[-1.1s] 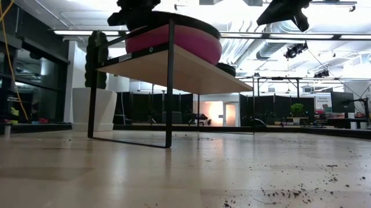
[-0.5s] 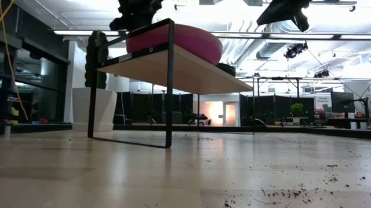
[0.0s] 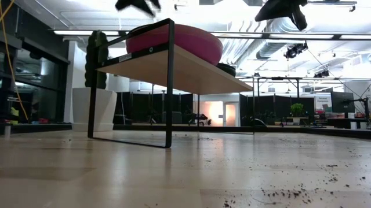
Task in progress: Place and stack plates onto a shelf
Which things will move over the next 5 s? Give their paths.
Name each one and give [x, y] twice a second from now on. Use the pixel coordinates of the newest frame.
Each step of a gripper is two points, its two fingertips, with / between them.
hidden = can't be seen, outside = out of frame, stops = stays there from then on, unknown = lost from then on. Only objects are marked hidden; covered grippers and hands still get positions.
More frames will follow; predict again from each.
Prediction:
robot's left gripper: [153, 19]/[159, 14] outside outside [109, 9]/[109, 8] [99, 17]/[99, 17] [96, 26]/[96, 26] [91, 47]/[91, 47] stops
robot's right gripper: [255, 19]/[255, 19] [255, 18]/[255, 18] [254, 17]/[254, 17] [256, 17]/[256, 17] [256, 17]/[256, 17] [262, 16]/[262, 16] [300, 14]/[300, 14] [315, 17]/[315, 17] [305, 46]/[305, 46] [300, 43]/[300, 43] [300, 43]/[300, 43]

